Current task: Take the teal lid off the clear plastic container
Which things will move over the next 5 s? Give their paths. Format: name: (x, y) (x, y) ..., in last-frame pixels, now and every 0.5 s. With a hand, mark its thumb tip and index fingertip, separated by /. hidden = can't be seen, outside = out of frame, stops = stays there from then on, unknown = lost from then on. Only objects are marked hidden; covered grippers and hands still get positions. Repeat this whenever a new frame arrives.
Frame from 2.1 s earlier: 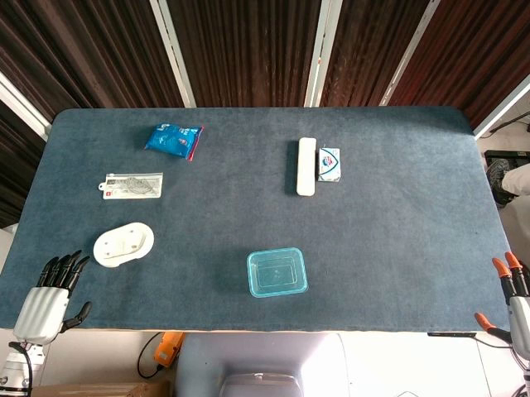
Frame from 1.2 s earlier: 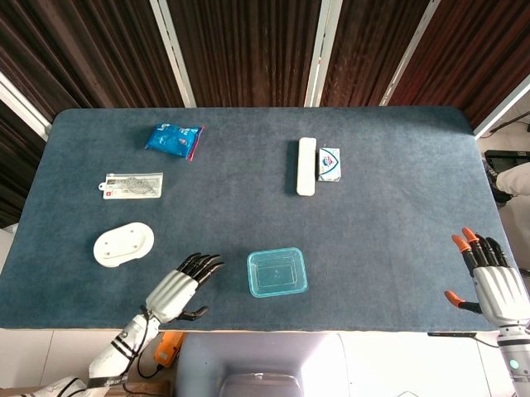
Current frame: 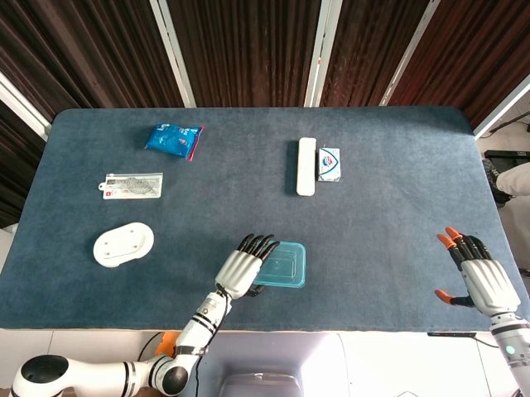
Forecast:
teal plastic lid: (277, 264) (277, 262) (277, 262) (278, 261) (267, 261) (253, 262) stops
clear plastic container: (277, 264) (277, 262) (277, 262) (278, 261) (267, 261) (253, 262) stops
left robot hand: (263, 286)/(279, 242) (259, 283)/(278, 240) (262, 285)/(287, 245) (266, 284)/(289, 244) (255, 283)/(279, 241) (244, 285)/(264, 241) (242, 286)/(259, 242) stops
right robot hand: (436, 292)/(439, 236) (435, 294)/(436, 238) (431, 297)/(431, 241) (428, 297)/(426, 241) (402, 291)/(392, 237) (341, 286)/(327, 251) (302, 286)/(291, 265) (279, 289)/(271, 274) (276, 288)/(267, 273) (272, 288)/(263, 273) (270, 287)/(262, 272)

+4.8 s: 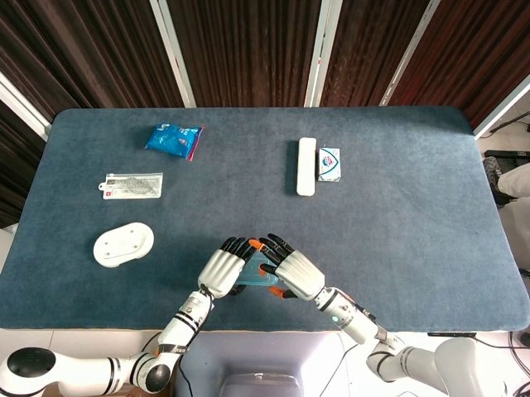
teal plastic lid: (252, 264) (253, 264) (252, 264) (254, 263) (255, 263) (255, 263) (256, 261) (259, 257) (263, 250) (288, 231) (321, 229)
left robot hand: (244, 287)/(257, 246) (244, 287)/(258, 246) (244, 288)/(259, 245) (245, 289)/(262, 246) (246, 289)/(263, 246) (246, 289)/(262, 247) (243, 287)/(260, 245) (233, 278)/(249, 238) (214, 268)/(226, 226) (184, 257)/(193, 213) (147, 255)/(150, 210)
right robot hand: (271, 288)/(263, 273) (268, 287)/(262, 271) (270, 286)/(264, 270) (272, 284)/(266, 267) (274, 282)/(267, 265) (273, 282)/(267, 267) (273, 282)/(269, 271) (274, 281)/(273, 271) (277, 275)/(277, 266) (304, 260)/(301, 250) (334, 258)/(330, 247)

